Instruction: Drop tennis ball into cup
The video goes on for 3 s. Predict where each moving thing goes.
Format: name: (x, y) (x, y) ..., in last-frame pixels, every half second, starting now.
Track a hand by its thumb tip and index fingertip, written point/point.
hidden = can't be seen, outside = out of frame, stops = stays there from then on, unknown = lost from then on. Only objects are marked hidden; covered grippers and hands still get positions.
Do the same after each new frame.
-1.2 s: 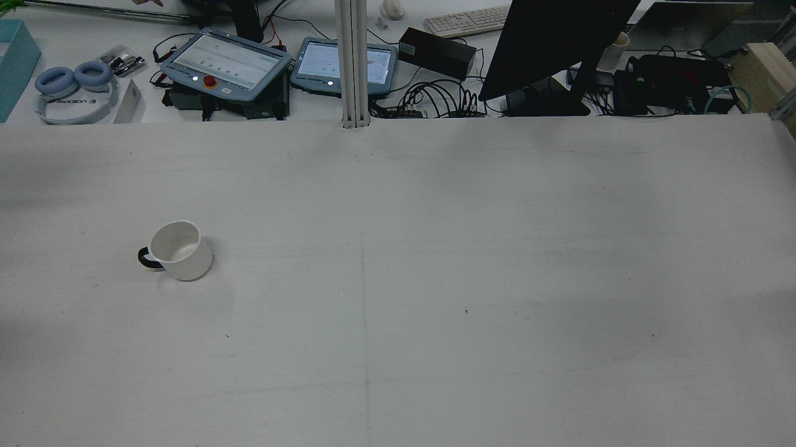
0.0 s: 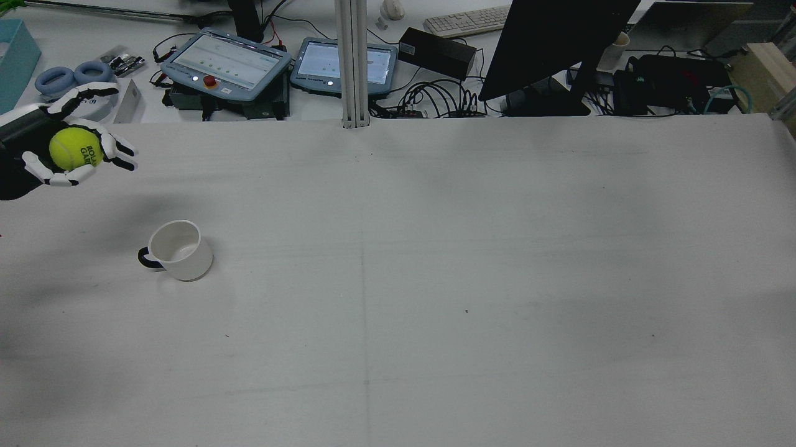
yellow tennis ball: (77, 149) (116, 182) (136, 196) (162, 219) (168, 230) (174, 242) (179, 251)
black and white robot hand: (94, 168)/(118, 89) (130, 201)/(159, 126) (151, 209)/(178, 139) (178, 231)/(201, 161) outside outside outside

